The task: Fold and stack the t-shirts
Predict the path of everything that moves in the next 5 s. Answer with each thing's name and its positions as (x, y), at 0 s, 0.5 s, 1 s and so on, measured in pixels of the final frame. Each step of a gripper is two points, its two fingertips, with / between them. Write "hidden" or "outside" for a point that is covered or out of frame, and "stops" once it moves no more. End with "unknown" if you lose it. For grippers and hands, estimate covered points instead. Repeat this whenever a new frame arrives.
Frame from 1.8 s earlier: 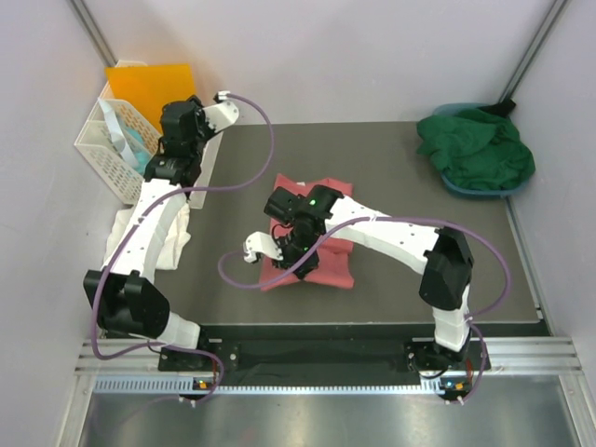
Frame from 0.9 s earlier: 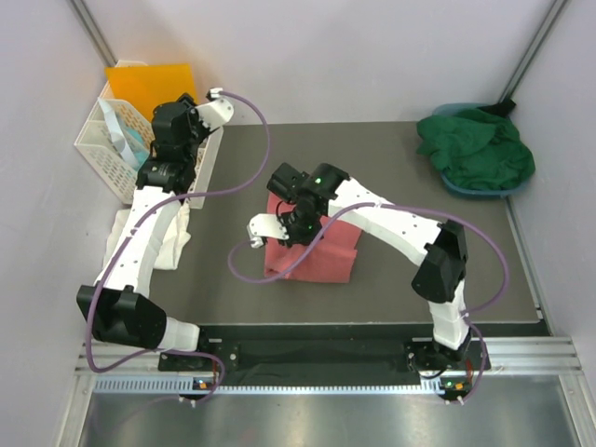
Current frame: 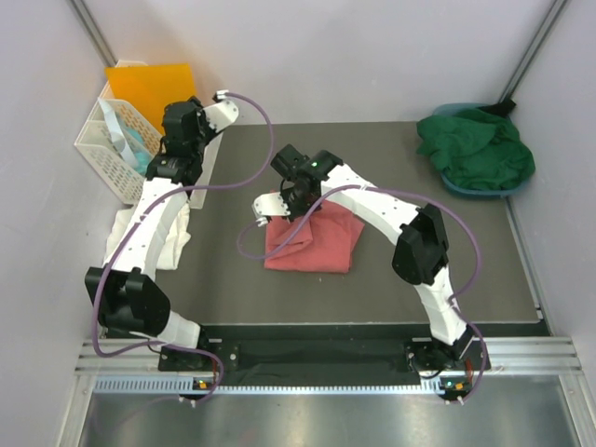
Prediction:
robot's left gripper: (177, 116)/(192, 129) (180, 117)/(195, 130) (181, 118)/(196, 130) (186, 132)/(199, 144) (184, 130)/(197, 142) (185, 137)/(198, 150) (242, 180)/(253, 202) (280, 231)/(286, 262) (301, 244)/(309, 274) (309, 229)/(322, 254) (309, 252)/(309, 255)
robot's right gripper: (306, 210)/(306, 209) (304, 200)/(301, 190) (308, 190)/(308, 189) (297, 214)/(297, 214) (289, 206)/(289, 206) (300, 199)/(300, 193) (381, 149)/(391, 129) (413, 146)/(425, 124) (415, 146)/(427, 124) (412, 145)/(424, 122) (409, 141)/(420, 118)

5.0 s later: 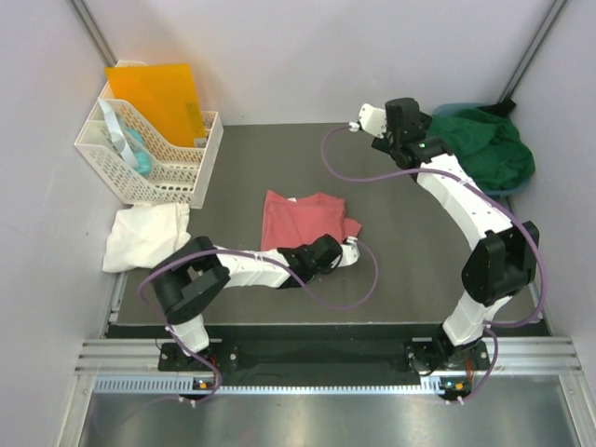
red t-shirt: (305, 227) (301, 225) (253, 184) (174, 169) (160, 194) (148, 209) (142, 194) (143, 202) (146, 213) (137, 206) (155, 229)
robot's left gripper: (309, 252)/(309, 255) (295, 219)/(295, 223) (250, 168)/(250, 171) (178, 144)/(178, 147) (147, 170)/(148, 174) (126, 185)/(127, 188) (125, 165)/(126, 168) (133, 189)/(133, 192) (138, 206)/(139, 209) (119, 179)/(120, 181) (150, 227)/(151, 229)
robot's right gripper: (409, 141)/(420, 118) (410, 127)/(422, 105) (408, 130)/(420, 108) (406, 126)/(418, 105) (403, 126)/(415, 105) (391, 128)/(402, 107) (385, 125)/(395, 103) (382, 127)/(392, 105) (374, 128)/(383, 106) (370, 124)/(378, 102) (364, 127)/(372, 105)

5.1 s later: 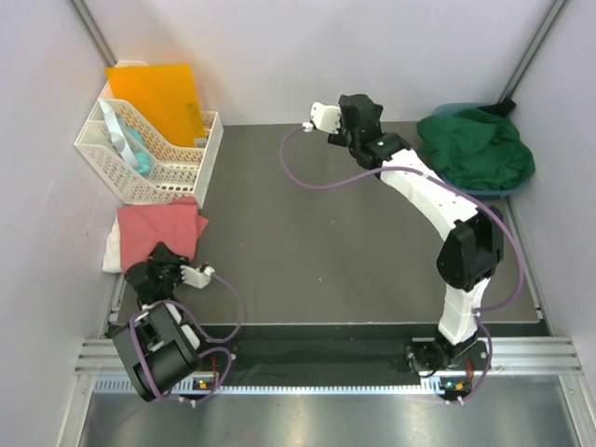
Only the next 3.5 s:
robot's left gripper: (162, 243)/(162, 246) (144, 250)/(146, 255) (148, 264)/(156, 283) (164, 267)/(177, 294) (131, 206)/(160, 226) (157, 166)/(189, 178) (169, 170)/(201, 181) (167, 171)/(199, 181)
robot's right gripper: (361, 129)/(369, 106) (361, 131)/(368, 108) (358, 125)/(367, 101) (353, 129)/(360, 103) (353, 151)/(369, 116) (387, 151)/(415, 121) (417, 160)/(451, 141) (424, 150)/(462, 135)

